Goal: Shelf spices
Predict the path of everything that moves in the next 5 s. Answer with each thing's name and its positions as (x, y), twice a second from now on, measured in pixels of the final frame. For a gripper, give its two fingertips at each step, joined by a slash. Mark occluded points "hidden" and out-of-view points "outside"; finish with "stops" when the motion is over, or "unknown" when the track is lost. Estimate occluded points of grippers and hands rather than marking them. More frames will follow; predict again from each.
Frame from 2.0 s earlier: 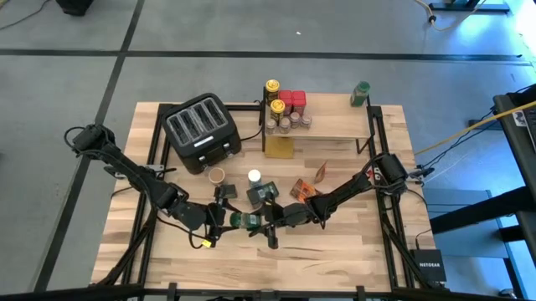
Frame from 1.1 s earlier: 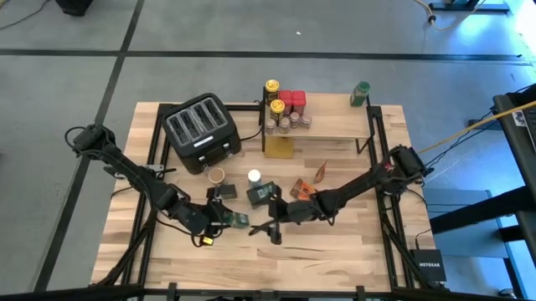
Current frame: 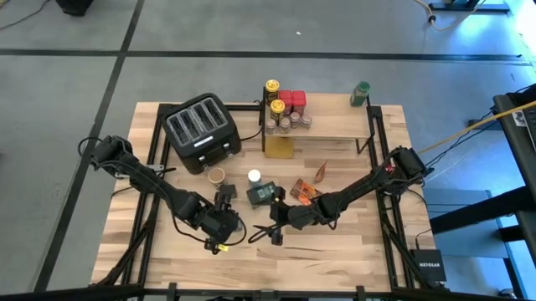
robot's left gripper: (234, 216)/(231, 230) (238, 210)/(235, 226) (243, 213)/(239, 230) (224, 211)/(221, 228) (223, 208)/(223, 224) (228, 202)/(229, 217) (230, 195)/(232, 210) (232, 195)/(235, 211) (232, 196)/(235, 211) (228, 202)/(230, 218) (226, 207)/(228, 222)
robot's right gripper: (253, 225)/(256, 204) (253, 225)/(256, 204) (254, 225)/(257, 204) (254, 225)/(256, 204) (246, 235)/(247, 215) (245, 246)/(244, 226) (244, 247)/(243, 227) (243, 245)/(243, 225) (240, 252)/(238, 232) (240, 247)/(239, 227) (241, 242)/(242, 222)

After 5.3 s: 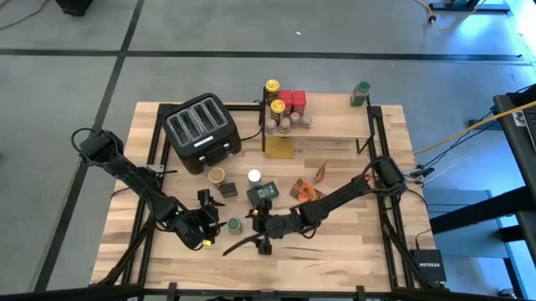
green-capped spice bottle: (234, 227) (234, 227) (234, 227) (234, 227) (235, 225) (241, 219) (256, 200) (288, 149) hidden hidden hidden
robot's right gripper: (244, 238)/(245, 217) (239, 230)/(241, 209) (232, 232)/(233, 211) (232, 231)/(232, 212) (229, 228)/(229, 215) (232, 224)/(232, 211) (246, 206)/(248, 192) (288, 138)/(299, 128) (329, 112)/(341, 107) (350, 106)/(363, 105) (357, 102)/(370, 102)

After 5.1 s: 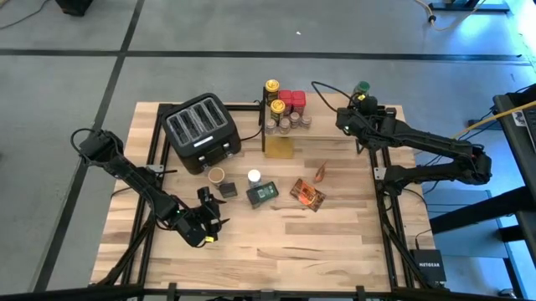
robot's right gripper: (356, 102)/(371, 102) (355, 95)/(371, 94) (347, 120)/(361, 116) (347, 131)/(362, 127) (350, 127)/(365, 124) (352, 121)/(367, 118) (346, 123)/(360, 120) (344, 120)/(359, 116) (346, 119)/(360, 115) (347, 121)/(361, 117) (316, 142)/(327, 133)

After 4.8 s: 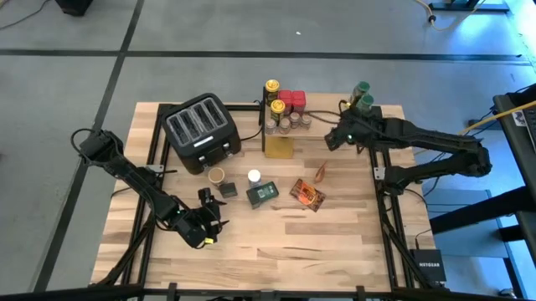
dark green spice tin: (262, 194) (262, 194) (262, 194) (262, 194) (262, 194) (262, 194) (262, 194) (266, 192) (312, 172) hidden hidden
robot's left gripper: (228, 205)/(230, 221) (234, 200)/(235, 218) (224, 174)/(228, 193) (217, 177)/(221, 196) stops
robot's right gripper: (332, 129)/(345, 123) (300, 164)/(309, 151) (276, 188)/(282, 174) (250, 214)/(254, 199) (245, 208)/(251, 194) (248, 205)/(256, 193) (247, 201)/(253, 192) (252, 201)/(255, 194) (295, 166)/(301, 161) (321, 125)/(329, 123) (338, 109)/(346, 107)

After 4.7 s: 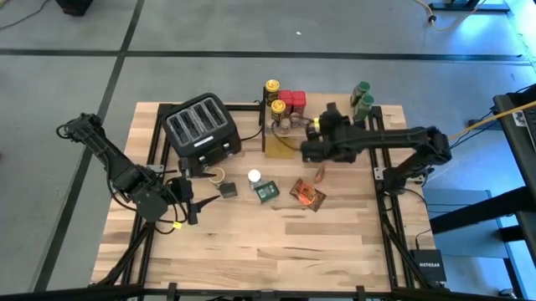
robot's right gripper: (330, 116)/(337, 114) (344, 106)/(352, 104) (344, 114)/(351, 113) (345, 110)/(353, 110) (347, 108)/(356, 108) (346, 108)/(354, 108) (344, 108)/(357, 107) (345, 105)/(358, 104) (330, 105)/(343, 103) (321, 114)/(333, 112) (325, 111)/(337, 110)

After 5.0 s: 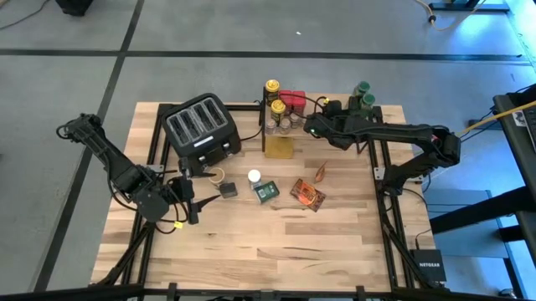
robot's left gripper: (217, 176)/(221, 195) (217, 176)/(221, 194) (217, 176)/(221, 194) (217, 176)/(221, 194) (217, 176)/(221, 195) (217, 176)/(221, 195) (225, 188)/(226, 206) (231, 182)/(233, 198) (230, 180)/(231, 195) (230, 186)/(231, 199) (236, 202)/(236, 208)
robot's right gripper: (325, 111)/(337, 110) (329, 111)/(341, 110) (332, 111)/(345, 110) (335, 111)/(347, 110) (322, 111)/(335, 108) (283, 172)/(290, 161) (269, 199)/(274, 187) (269, 199)/(274, 187) (270, 199)/(274, 187) (270, 199)/(274, 187) (262, 210)/(265, 197)

